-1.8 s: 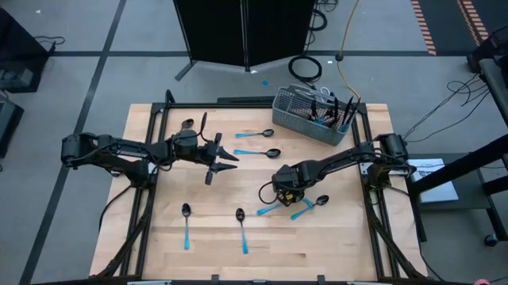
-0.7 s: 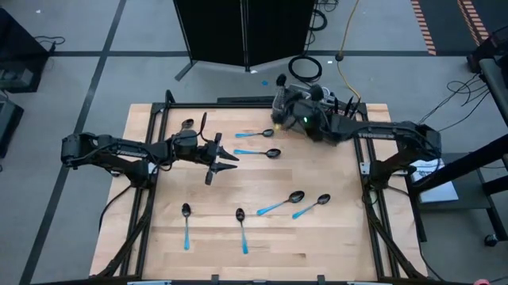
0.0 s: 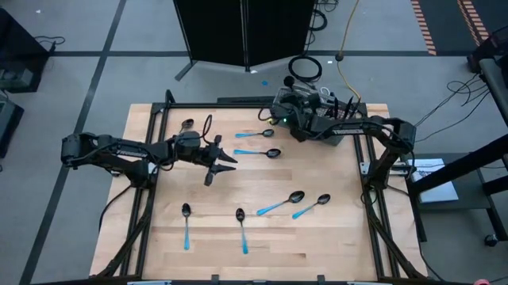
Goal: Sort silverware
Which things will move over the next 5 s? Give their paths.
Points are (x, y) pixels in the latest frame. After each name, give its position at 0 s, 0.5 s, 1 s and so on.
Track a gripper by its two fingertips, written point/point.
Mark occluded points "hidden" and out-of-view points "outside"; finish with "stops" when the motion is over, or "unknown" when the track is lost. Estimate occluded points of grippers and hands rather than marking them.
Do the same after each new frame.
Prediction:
blue-handled spoon: (291, 92) (293, 100) (291, 101) (290, 102) (289, 103) (289, 103) (289, 103) (289, 103) (289, 103) (289, 103) hidden
blue-handled spoon: (312, 206) (312, 206) (312, 206) (312, 206) (312, 206) (312, 206) (311, 206) (308, 201) (290, 174) hidden hidden
robot's left gripper: (237, 163)/(236, 169) (237, 163)/(236, 169) (237, 163)/(236, 169) (237, 163)/(236, 168) (238, 162)/(237, 167) (247, 171)/(245, 177) (248, 169)/(246, 175) (247, 165)/(245, 171) (253, 158)/(253, 163) (251, 161)/(251, 166) (248, 155)/(248, 160)
robot's right gripper: (293, 92)/(293, 92) (296, 101)/(298, 101) (283, 98)/(290, 95) (273, 147)/(276, 140) (297, 199)/(298, 192) (312, 212)/(310, 204) (315, 212)/(313, 205) (316, 209)/(316, 208) (298, 175)/(298, 175) (288, 125)/(288, 125) (302, 87)/(302, 87)

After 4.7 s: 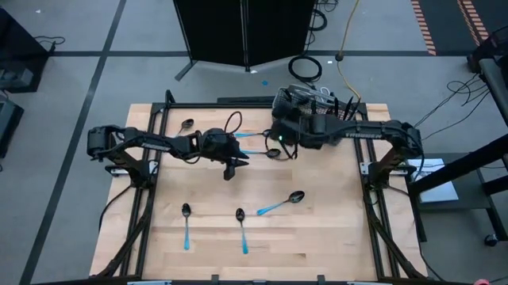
robot's left gripper: (249, 159)/(249, 164) (248, 153)/(249, 158) (248, 154)/(248, 159) (247, 155)/(247, 160) (246, 155)/(247, 160) (244, 156)/(244, 161) (245, 147)/(245, 153) (247, 158)/(246, 163) (249, 173)/(247, 179) (238, 159)/(238, 165) (247, 159)/(246, 165)
robot's right gripper: (294, 110)/(294, 110) (301, 86)/(301, 86) (303, 93)/(303, 93) (299, 103)/(298, 103) (301, 104)/(296, 102) (290, 115)/(287, 112) (290, 172)/(290, 168) (290, 186)/(289, 184) (281, 196)/(280, 194) (272, 196)/(272, 193) (274, 197)/(273, 190)

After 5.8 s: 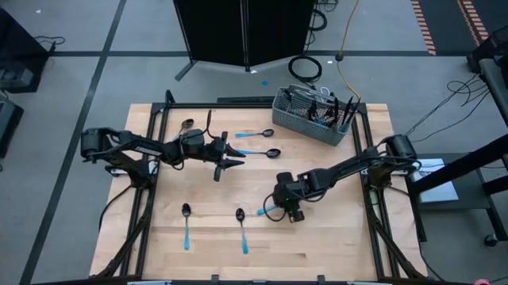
large blue-handled spoon: (282, 203) (283, 192) (284, 181) hidden hidden (310, 95) hidden hidden hidden hidden (314, 109)
robot's left gripper: (245, 157)/(245, 163) (245, 158)/(245, 163) (245, 160)/(244, 165) (245, 160)/(244, 166) (245, 161)/(244, 166) (244, 163)/(243, 169) (244, 166)/(243, 171) (244, 166)/(243, 171) (242, 163)/(241, 168) (224, 154)/(224, 159) (192, 135)/(195, 138)
robot's right gripper: (280, 206)/(279, 200) (286, 205)/(286, 204) (288, 182)/(288, 182) (283, 126)/(283, 126) (299, 90)/(299, 90) (307, 97)/(307, 97) (309, 105)/(308, 105) (307, 107)/(303, 106) (304, 95)/(300, 92) (262, 105)/(262, 100) (247, 115)/(247, 112)

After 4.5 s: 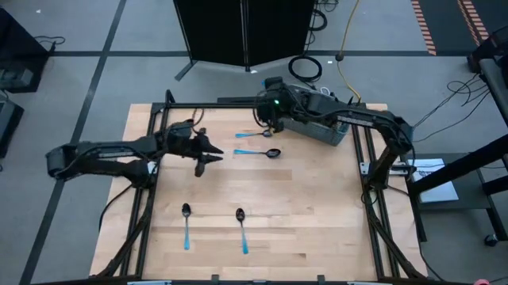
blue-handled spoon: (179, 134) hidden (179, 134) (179, 134) (179, 134) (179, 134) (179, 134) (183, 137) (184, 141) (185, 145) (186, 147)
robot's left gripper: (224, 154)/(224, 159) (192, 135)/(195, 138) (186, 134)/(190, 137) (185, 135)/(189, 138) (180, 131)/(184, 134) (177, 132)/(182, 134) (178, 136)/(181, 139) (183, 140)/(184, 141) (189, 134)/(190, 134) (195, 138)/(195, 138) (189, 152)/(189, 152)
robot's right gripper: (262, 105)/(262, 100) (247, 115)/(247, 112) (254, 129)/(254, 125) (250, 135)/(250, 132) (249, 150)/(249, 147) (248, 175)/(247, 171) (250, 192)/(248, 189) (255, 213)/(253, 209) (256, 205)/(254, 201) (239, 179)/(239, 178) (201, 151)/(201, 149)

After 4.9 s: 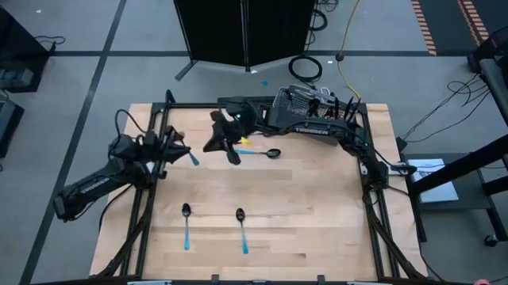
blue-handled spoon: (186, 148) (188, 145) (190, 141) (197, 140) (201, 138) (204, 136) (204, 134) (204, 133) hidden (289, 85) (293, 91)
robot's left gripper: (190, 150)/(190, 150) (187, 148)/(187, 148) (196, 142)/(196, 142) (203, 143)/(203, 143) (206, 139)/(206, 139) (207, 138)/(207, 138) (207, 138)/(207, 138) (206, 134)/(206, 136) (204, 129)/(206, 140) (187, 125)/(190, 136) (187, 125)/(190, 136)
robot's right gripper: (205, 151)/(204, 150) (196, 147)/(195, 144) (194, 148)/(193, 135) (195, 147)/(195, 135) (197, 140)/(197, 137) (197, 141)/(197, 132) (197, 142)/(197, 129) (197, 132)/(197, 131) (212, 115)/(212, 115) (278, 84)/(278, 84) (292, 91)/(292, 91)

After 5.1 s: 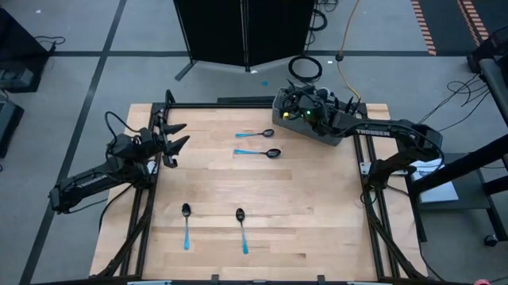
blue-handled spoon: (294, 92) (292, 96) (291, 100) (290, 104) stops
robot's left gripper: (187, 125)/(190, 136) (187, 126)/(190, 137) (187, 127)/(190, 138) (190, 131)/(192, 142) (229, 135)/(231, 145) (250, 130)/(252, 138) (229, 158)/(229, 167) (203, 190)/(203, 199) (190, 215)/(190, 224) (185, 224)/(192, 227) (184, 222)/(191, 227)
robot's right gripper: (291, 92)/(291, 92) (289, 97)/(292, 96) (295, 95)/(301, 93) (283, 115)/(287, 111) (260, 156)/(262, 151) (261, 184)/(263, 178) (264, 189)/(265, 183) (254, 183)/(256, 177) stops

